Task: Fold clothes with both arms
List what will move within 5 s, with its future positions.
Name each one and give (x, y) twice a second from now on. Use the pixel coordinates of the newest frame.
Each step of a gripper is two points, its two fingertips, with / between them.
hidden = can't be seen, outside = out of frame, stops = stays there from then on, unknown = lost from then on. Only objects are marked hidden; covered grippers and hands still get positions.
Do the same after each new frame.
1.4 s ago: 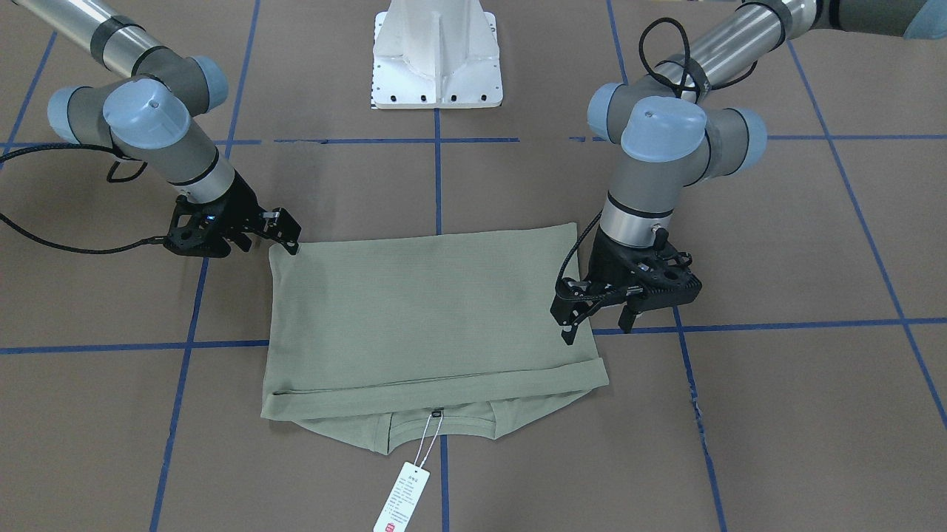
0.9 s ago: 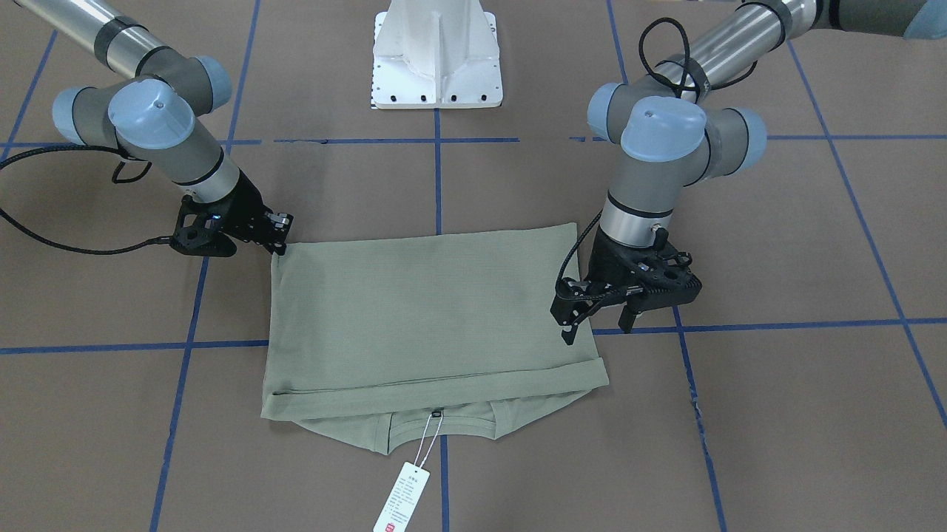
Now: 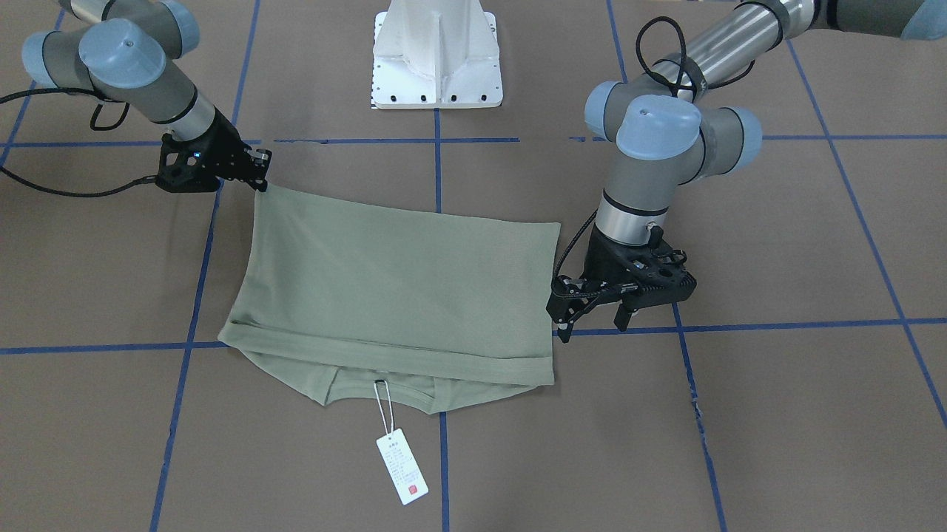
green shirt with paper tag: (397, 299) (368, 263) (339, 227) (323, 207) (323, 207) (323, 207) (323, 207) (327, 211) (357, 238) (388, 265) (417, 292)
robot's left gripper: (616, 330)/(563, 339) (598, 318)/(545, 325) (587, 311)/(534, 317) (557, 273)/(507, 275) (508, 207)/(464, 212) (501, 189)/(459, 198) (495, 190)/(459, 198) (482, 201)/(475, 203) (493, 220)/(490, 221) (528, 283)/(524, 284) (547, 375)/(542, 376)
robot's right gripper: (265, 190)/(264, 190) (262, 98)/(261, 98) (282, 58)/(264, 61) (287, 100)/(246, 104) (277, 151)/(235, 156) (269, 165)/(227, 168) stops

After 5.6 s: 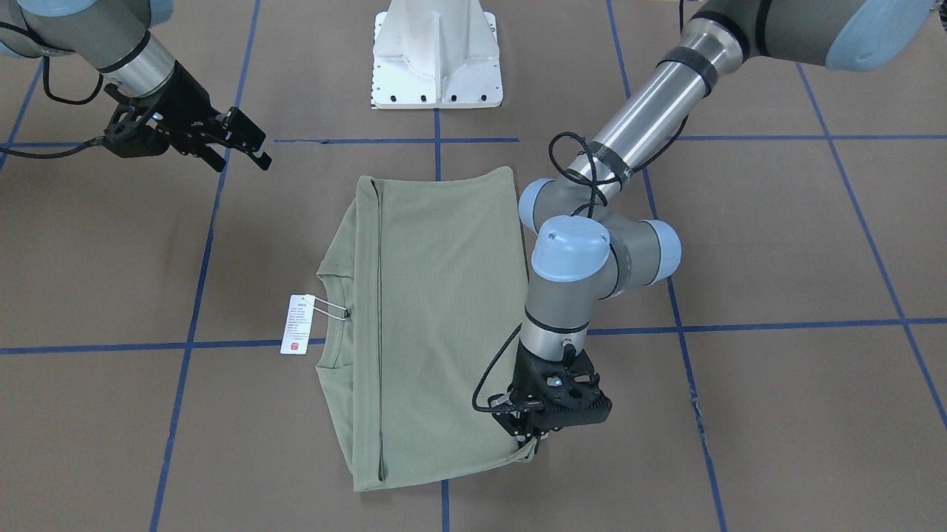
robot's left gripper: (529, 449)/(524, 449) (543, 465)/(508, 469) (586, 436)/(527, 437) (633, 366)/(576, 362) (661, 325)/(604, 317) (660, 324)/(603, 315) (657, 324)/(600, 315) (654, 324)/(597, 314) (649, 323)/(592, 313) (642, 319)/(585, 309) (641, 319)/(584, 308)
robot's right gripper: (269, 168)/(226, 170) (271, 169)/(229, 171) (290, 182)/(244, 185) (352, 187)/(299, 189) (404, 185)/(353, 186) (401, 197)/(352, 200) (389, 200)/(340, 204) (384, 202)/(335, 204) (357, 205)/(307, 208) (324, 202)/(271, 205) (365, 218)/(313, 225)

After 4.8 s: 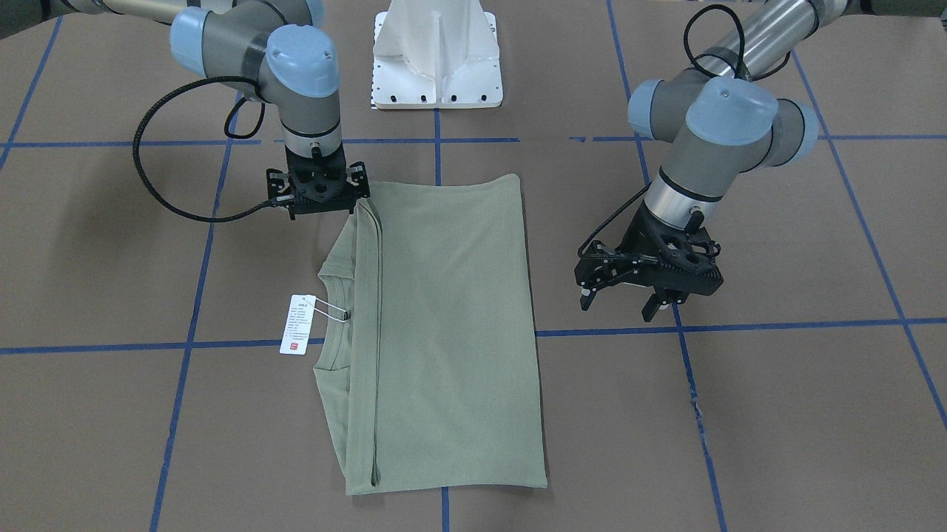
robot's right gripper: (349, 211)/(296, 217) (383, 226)/(333, 233) (380, 224)/(331, 231) (363, 226)/(313, 233) (320, 221)/(269, 226) (339, 236)/(285, 244) (378, 274)/(325, 284) (371, 292)/(318, 301) (349, 301)/(295, 311) (301, 322)/(243, 334) (341, 356)/(282, 371)

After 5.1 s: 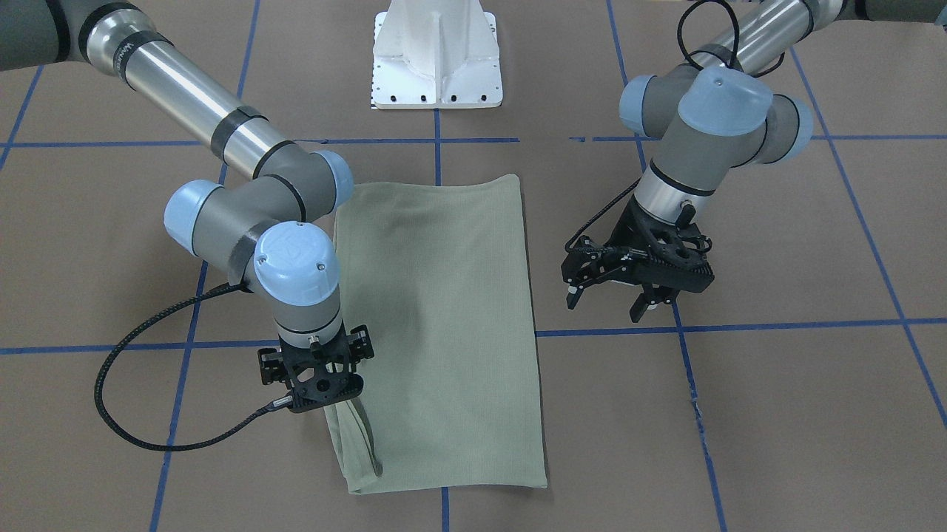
robot's left gripper: (629, 319)/(570, 306) (630, 320)/(572, 307) (629, 319)/(571, 307) (627, 319)/(569, 306) (622, 318)/(564, 306) (564, 260)/(515, 254) (551, 201)/(510, 205) (520, 177)/(483, 184) (512, 187)/(478, 193) (516, 190)/(483, 197) (526, 183)/(491, 192)
robot's right gripper: (351, 368)/(292, 383) (366, 393)/(308, 409) (359, 407)/(301, 423) (326, 426)/(265, 444) (324, 424)/(262, 443) (322, 353)/(260, 371) (332, 281)/(273, 294) (333, 273)/(275, 285) stops

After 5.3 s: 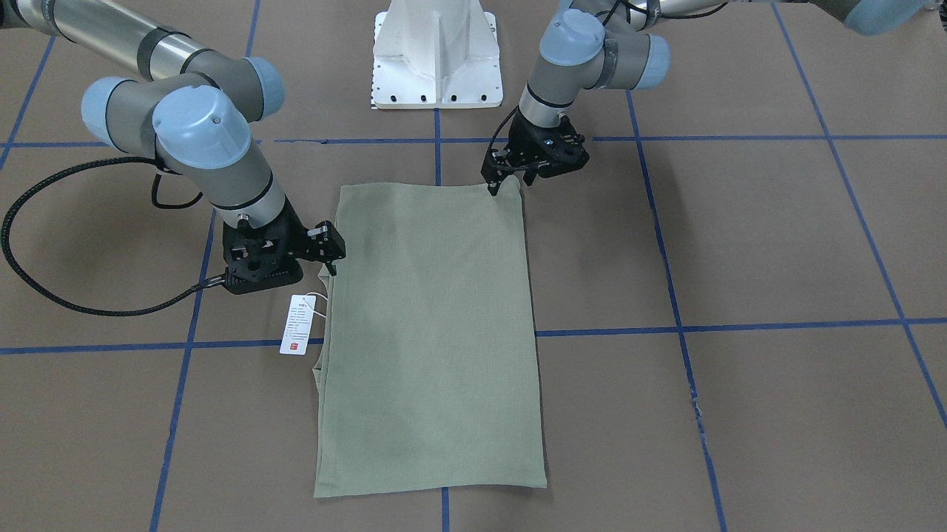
robot's left gripper: (524, 184)/(491, 193) (520, 189)/(490, 196) (504, 191)/(496, 192) (496, 185)/(494, 185) (491, 177)/(490, 177) stops
robot's right gripper: (333, 273)/(276, 284) (331, 273)/(274, 284) (330, 273)/(274, 284) (339, 266)/(283, 276) (381, 229)/(331, 226) (388, 194)/(346, 179) (378, 193)/(339, 175) (377, 194)/(339, 176) (374, 193)/(344, 179) (366, 188)/(364, 187) (368, 188)/(367, 187)

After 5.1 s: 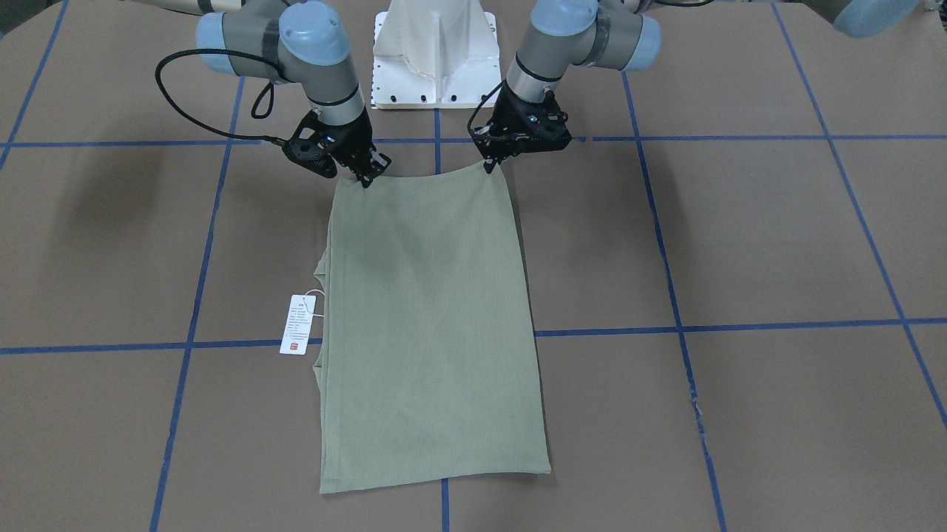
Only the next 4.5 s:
green shirt with paper tag: (429, 331) (436, 275) (438, 249) (442, 265) (446, 289) (448, 296) (450, 303) stops
robot's left gripper: (489, 170)/(487, 170) (481, 120)/(479, 120) (483, 84)/(481, 84) (494, 134)/(492, 134) (515, 203)/(513, 203) (519, 242)/(516, 242) (524, 287)/(521, 287) (526, 307)/(524, 308) (551, 324)/(530, 329) (587, 328)/(537, 338)
robot's right gripper: (368, 185)/(367, 184) (365, 136)/(363, 135) (367, 107)/(366, 107) (371, 154)/(370, 153) (366, 227)/(365, 227) (383, 293)/(382, 292) (389, 313)/(388, 313) (396, 326)/(395, 325) (408, 338)/(381, 323) (424, 328)/(376, 307)

